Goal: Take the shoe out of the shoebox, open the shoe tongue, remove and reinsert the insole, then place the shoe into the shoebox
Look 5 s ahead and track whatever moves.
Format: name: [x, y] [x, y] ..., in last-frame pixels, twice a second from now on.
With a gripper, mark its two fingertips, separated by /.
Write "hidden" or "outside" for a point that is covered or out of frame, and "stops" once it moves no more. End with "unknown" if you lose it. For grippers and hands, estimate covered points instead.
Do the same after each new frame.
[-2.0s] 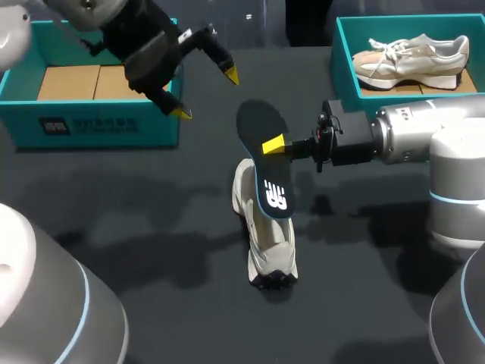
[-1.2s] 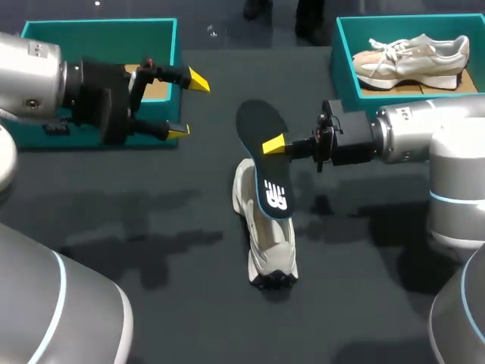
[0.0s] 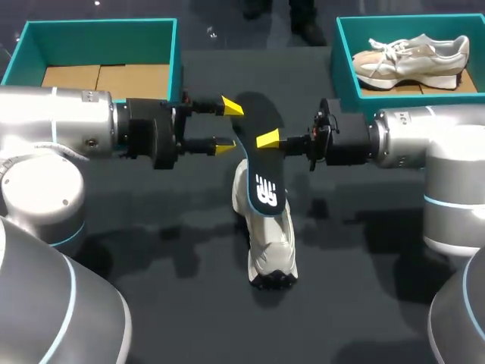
black insole with blue edge: [259, 154] [257, 155] [254, 155] [255, 157] [252, 157] [241, 163] [223, 174] [215, 181] [228, 202] [236, 218] [238, 229]
robot's left gripper: [240, 114]/[233, 143] [253, 123]/[249, 141] [257, 132]/[255, 144] [260, 136]/[258, 143] [261, 137]/[260, 139] [247, 142]/[247, 144] [229, 154]/[229, 156] [220, 158]/[219, 160] [234, 175]/[233, 177] [239, 201]/[238, 204] [238, 219]/[237, 222]
robot's right gripper: [256, 145]/[256, 146] [252, 147]/[252, 149] [249, 147]/[249, 148] [250, 147]/[250, 149] [252, 147]/[251, 154] [280, 153]/[280, 171] [295, 166]/[294, 176] [305, 183]/[308, 179] [329, 209]/[327, 190] [339, 230]/[340, 203] [333, 247]/[332, 210]

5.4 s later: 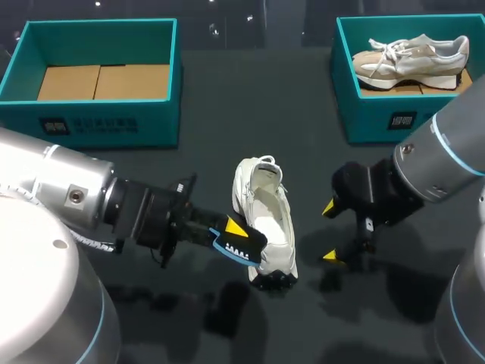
black insole with blue edge: [239, 238] [242, 242] [255, 245] [258, 244] [262, 241] [266, 236] [272, 231] [276, 228] [282, 226] stops
robot's left gripper: [245, 239]/[244, 242] [249, 241]/[248, 244] [261, 243]/[260, 246] [266, 243]/[265, 246] [268, 245]/[268, 248] [274, 236]/[273, 239] [286, 237]/[285, 240] [286, 232]/[286, 235] [292, 231]/[292, 234] [292, 228]/[292, 230] [290, 226]/[291, 229]
robot's right gripper: [328, 261]/[327, 222] [320, 257]/[317, 218] [303, 261]/[300, 222] stops

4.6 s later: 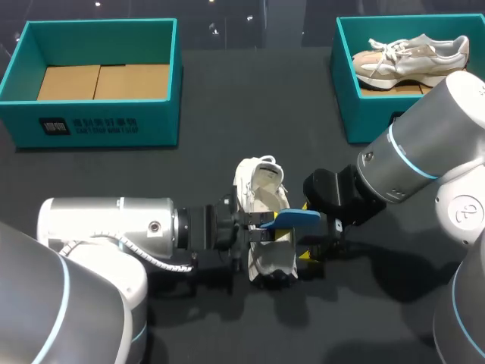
black insole with blue edge: [284, 223] [284, 223] [283, 226] [280, 230] [278, 231] [276, 231] [274, 230] [273, 228] [273, 226] [273, 224] [271, 221]
robot's left gripper: [292, 227]/[292, 230] [290, 227]/[290, 229] [291, 230]/[291, 232] [289, 233]/[289, 236] [288, 234]/[287, 236] [284, 232]/[284, 235] [282, 230]/[282, 233] [279, 227]/[279, 229] [277, 224]/[277, 226] [280, 223]/[280, 225] [283, 218]/[282, 230]

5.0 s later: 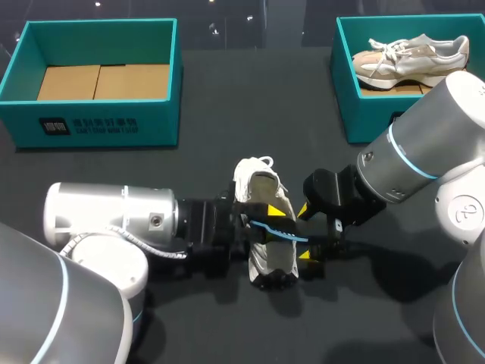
robot's left gripper: [283, 218]/[282, 230] [286, 220]/[285, 233] [286, 227]/[286, 230] [282, 225]/[282, 227] [282, 222]/[282, 225] [289, 218]/[288, 229] [284, 228]/[284, 231] [281, 224]/[281, 227] [285, 221]/[285, 229] [286, 233]/[285, 236] [282, 231]/[282, 233]

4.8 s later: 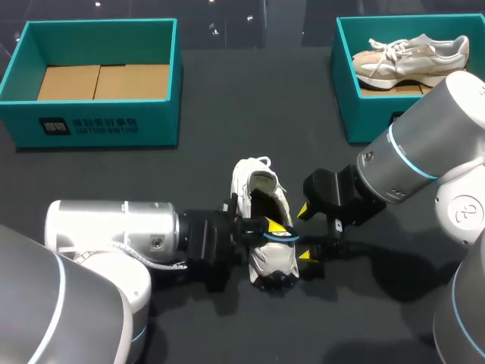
robot's left gripper: [283, 233]/[283, 235] [281, 228]/[280, 230] [285, 220]/[284, 233] [280, 232]/[279, 234] [279, 226]/[279, 228] [282, 218]/[280, 233] [281, 227]/[278, 239] [277, 232]/[277, 234] [279, 228]/[278, 233] [278, 227]/[275, 240] [277, 235]/[276, 237]

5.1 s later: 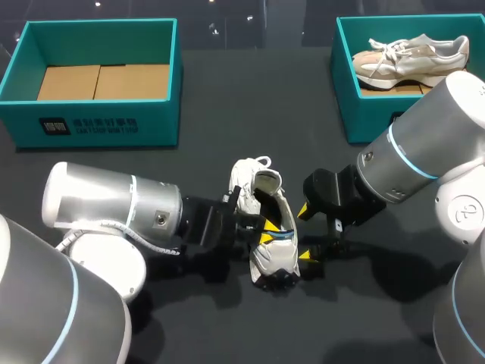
robot's left gripper: [276, 233]/[275, 236] [283, 229]/[281, 236] [279, 231]/[275, 243] [268, 232]/[262, 244] [249, 227]/[241, 239] [221, 211]/[220, 212] [214, 204]/[214, 204] [230, 205]/[229, 205] [259, 209]/[259, 209] [266, 219]/[265, 220] [268, 234]/[268, 234]
robot's right gripper: [303, 261]/[301, 224] [303, 261]/[301, 224] [303, 261]/[301, 224] [326, 256]/[324, 219] [353, 248]/[351, 211] [357, 249]/[354, 211] [369, 246]/[368, 208] [404, 247]/[403, 210] stops

